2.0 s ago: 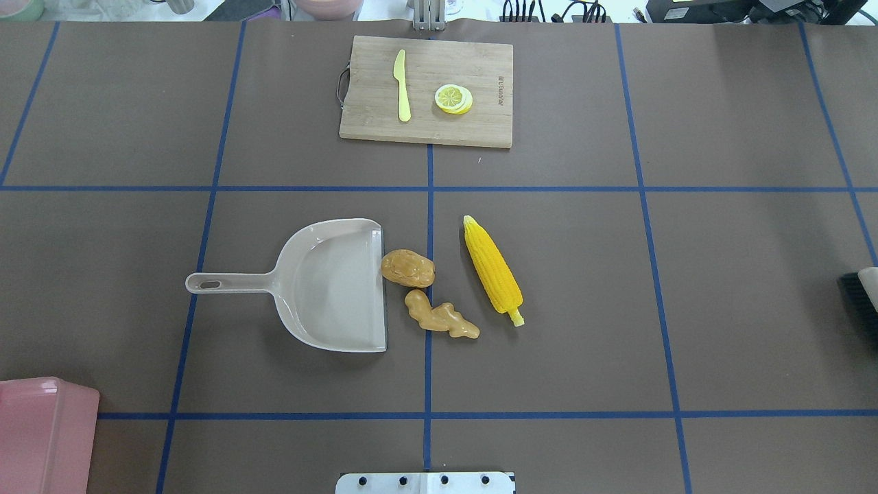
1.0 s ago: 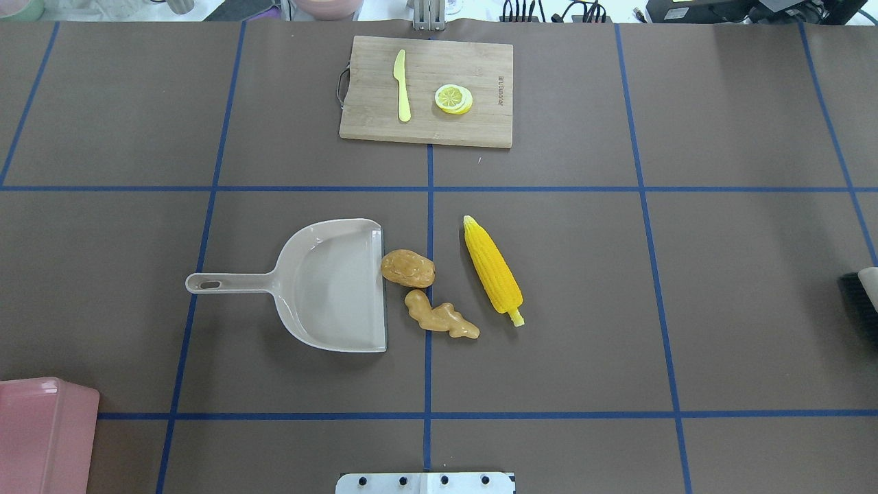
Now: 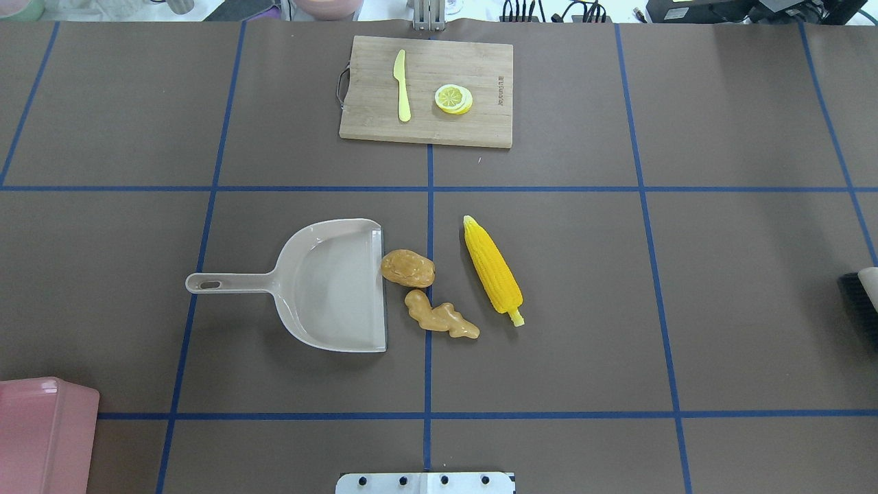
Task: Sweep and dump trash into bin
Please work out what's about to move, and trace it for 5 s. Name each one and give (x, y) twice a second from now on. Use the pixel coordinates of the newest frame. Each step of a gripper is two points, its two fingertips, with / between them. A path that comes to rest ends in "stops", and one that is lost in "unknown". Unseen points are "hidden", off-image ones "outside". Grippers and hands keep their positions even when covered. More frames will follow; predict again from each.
robot's left gripper: outside outside outside (147, 134)/(162, 186) (239, 178)/(243, 237) (246, 214)/(247, 271) (227, 244)/(230, 298) (224, 252)/(228, 305) (240, 248)/(244, 300) (248, 247)/(251, 299) (241, 252)/(243, 303)

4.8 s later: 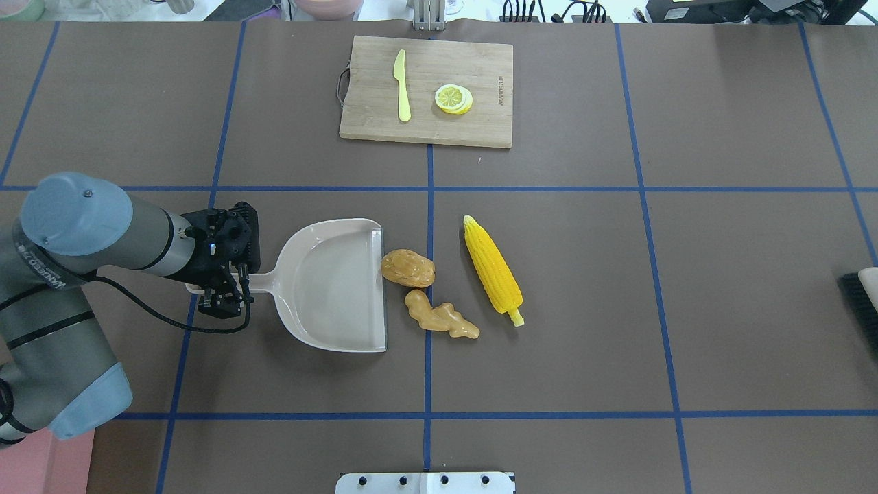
white brush with black bristles: (864, 302) (852, 291) (839, 280) (793, 240) (730, 201) (627, 201) (584, 245) (559, 287) (522, 295) (485, 302) (444, 301)
yellow corn cob: (492, 269) (492, 269) (492, 269) (492, 269) (492, 269) (492, 269) (492, 269) (489, 269) (474, 269) (458, 269) (418, 269)
brown potato: (407, 269) (407, 269) (407, 269) (407, 269) (407, 269) (407, 269) (407, 269) (407, 269) (407, 269) (407, 269) (379, 263)
tan ginger root: (440, 317) (440, 317) (440, 317) (440, 317) (440, 317) (440, 317) (440, 317) (440, 317) (437, 317) (432, 317) (394, 322)
robot's left gripper: (248, 248)/(251, 300) (235, 255)/(237, 306) (235, 257)/(237, 308) (235, 257)/(237, 308) (235, 257)/(237, 308) (229, 259)/(230, 310) (218, 263)/(219, 315) (222, 266)/(223, 317) (226, 270)/(227, 321) (230, 270)/(232, 321) (234, 269)/(235, 320)
robot's right gripper: outside outside outside (808, 296)/(823, 293) (720, 261)/(735, 259) (634, 268)/(650, 265) (589, 312)/(604, 309) (562, 358)/(578, 356) (524, 370)/(539, 369) (480, 364)/(495, 363) (432, 361)/(447, 361)

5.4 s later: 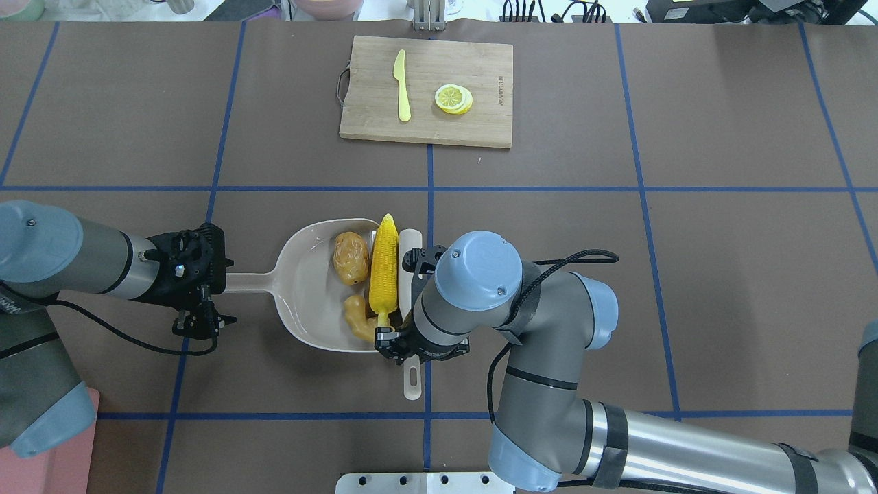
white dustpan: (318, 284) (317, 283) (316, 282) (314, 281) (314, 281) (314, 281) (314, 282) (314, 283) (315, 280) (251, 270) (174, 259)
white brush with black bristles: (410, 301) (394, 299) (377, 298) (361, 296) (423, 253) (485, 211) (556, 172) (636, 151) (719, 186) (752, 213) (775, 238)
yellow corn cob: (384, 270) (367, 270) (350, 269) (333, 269) (334, 269) (334, 269) (336, 269) (336, 270) (336, 267) (270, 255) (190, 242)
brown potato: (351, 258) (335, 258) (318, 257) (302, 257) (302, 257) (302, 258) (302, 258) (302, 259) (302, 256) (232, 250) (150, 243)
tan ginger root: (368, 324) (355, 324) (342, 324) (329, 324) (330, 324) (331, 324) (333, 325) (333, 326) (335, 324) (274, 314) (202, 302)
robot's left gripper: (234, 269)/(235, 320) (235, 268)/(237, 319) (237, 267)/(239, 318) (237, 272)/(241, 320) (239, 282)/(243, 318) (241, 294)/(244, 316) (243, 302)/(244, 309) (244, 305)/(244, 305) (243, 303)/(243, 303) (215, 305)/(215, 305) (114, 317)/(114, 317)
robot's right gripper: (396, 361)/(412, 362) (359, 359)/(375, 360) (335, 365)/(351, 366) (345, 361)/(362, 362) (380, 343)/(397, 346) (459, 283)/(475, 287) (548, 238)/(564, 241) (656, 225)/(671, 225) (734, 259)/(749, 257) (771, 294)/(787, 293) (796, 315)/(813, 314)

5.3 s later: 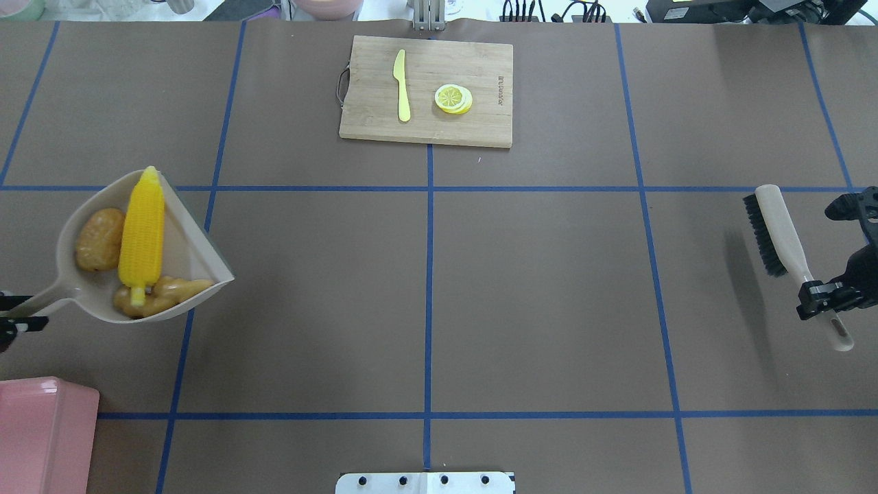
white dustpan: (128, 252) (32, 259) (12, 331) hidden hidden hidden hidden hidden hidden hidden hidden
white brush with black bristles: (789, 252) (788, 253) (788, 258) (810, 276) (833, 294) (846, 307) (846, 312) (845, 313) stops
yellow corn cob: (143, 235) (25, 228) hidden hidden hidden hidden hidden hidden (14, 454) (31, 463) (36, 465)
brown potato: (100, 239) hidden hidden hidden hidden hidden hidden hidden hidden (10, 464) (12, 459)
tan ginger root: (159, 295) (42, 295) (3, 343) hidden hidden hidden hidden hidden hidden hidden hidden
robot's left gripper: (48, 315)/(48, 315) outside outside outside outside outside outside outside outside outside outside
robot's right gripper: (798, 317)/(814, 316) (797, 317)/(812, 316) (795, 320)/(810, 319) (825, 351)/(840, 349) (868, 383)/outside outside outside (877, 398)/outside (869, 396)/outside (853, 391)/outside (851, 365)/outside

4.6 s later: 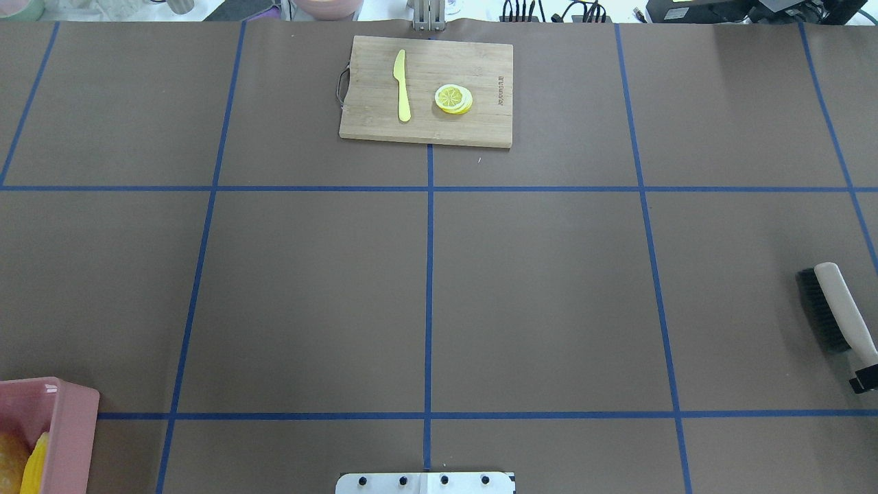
white dustpan: hidden hidden hidden (8, 371) (58, 315) (121, 298) (194, 276) (277, 249) (315, 260) (343, 264) (348, 274)
robot's left gripper: outside outside outside outside outside outside (126, 290)/(126, 290) (216, 252)/(216, 252) (246, 263)/(246, 263) (273, 263)/(273, 263) (282, 250)/(276, 283)
robot's right gripper: (852, 389)/outside (852, 354)/outside outside outside (863, 184)/outside outside outside outside outside outside outside

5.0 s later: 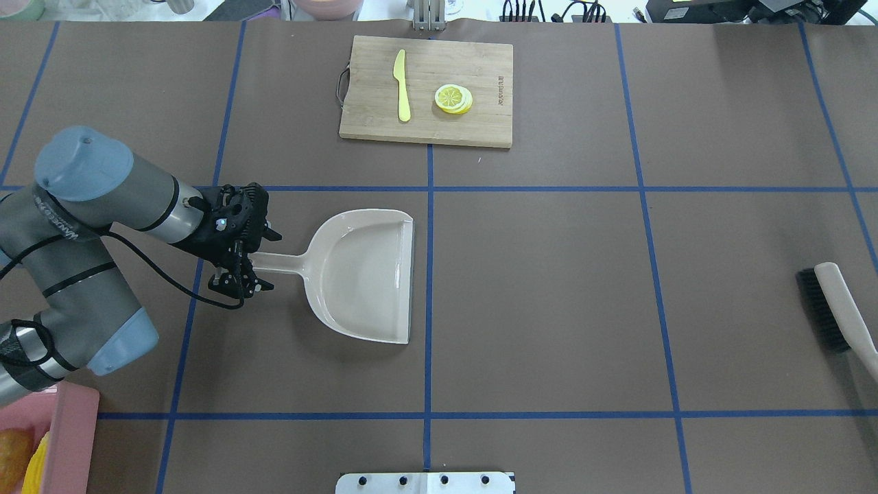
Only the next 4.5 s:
robot's left gripper: (282, 248)/(275, 283) (229, 201)/(224, 255) (107, 173)/(113, 224) outside outside outside outside outside stops

